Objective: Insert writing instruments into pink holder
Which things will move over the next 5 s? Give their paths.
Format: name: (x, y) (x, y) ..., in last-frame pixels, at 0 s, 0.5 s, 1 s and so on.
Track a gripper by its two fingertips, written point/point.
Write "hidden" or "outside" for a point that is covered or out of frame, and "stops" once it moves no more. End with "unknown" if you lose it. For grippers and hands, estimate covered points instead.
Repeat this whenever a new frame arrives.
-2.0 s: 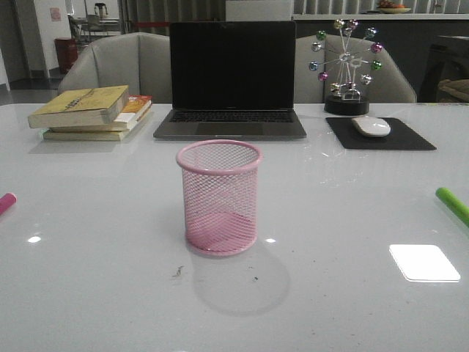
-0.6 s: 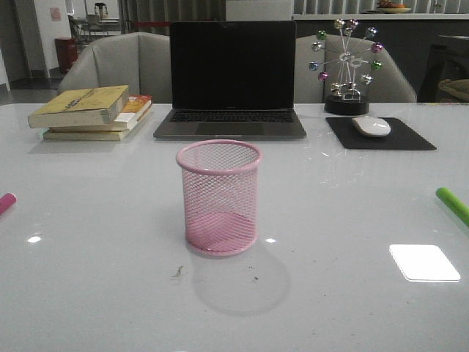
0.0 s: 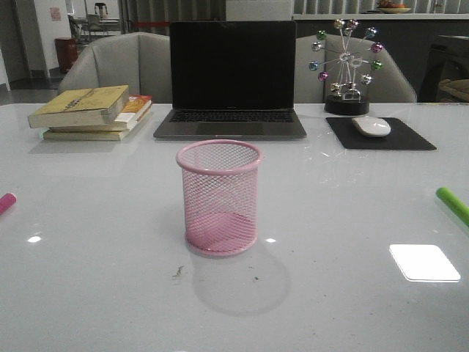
green marker pen: (456, 207) (456, 207) (456, 207) (456, 207) (456, 205) (459, 198) (442, 173) (331, 66) (231, 68) (209, 166) (214, 179)
robot's right gripper: outside outside outside outside (441, 203)/outside (442, 210)/outside (441, 166)/(466, 166) (316, 7)/(340, 11) outside (180, 104)/(208, 98) (201, 65)/(236, 57)

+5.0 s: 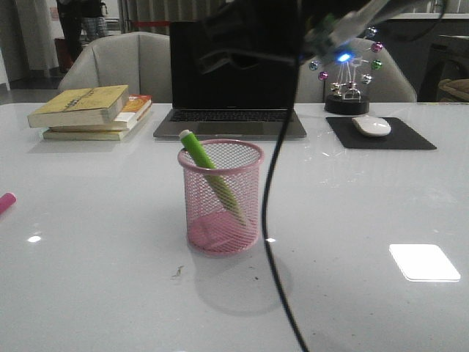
pink marker pen: (5, 203) (5, 203) (5, 203) (5, 203) (5, 203) (5, 203) hidden (40, 110) (155, 59) (218, 97) (224, 147)
robot's left gripper: outside outside outside outside outside/(11, 211) outside/(18, 213) outside/(2, 214) (57, 81)/(73, 80) outside (243, 60)/(261, 62) (239, 97)/(275, 105)
robot's right gripper: (208, 61)/(243, 53) (373, 60)/(410, 52) (434, 84)/(468, 72) stops

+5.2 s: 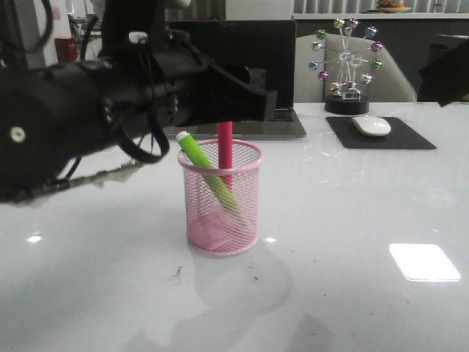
robot's left gripper: (237, 79)/(277, 86) (143, 57)/(180, 61) outside outside outside outside outside outside outside outside outside
robot's right gripper: (434, 86)/(468, 74) (434, 86)/(468, 74) (434, 86)/(468, 74) outside outside outside stops

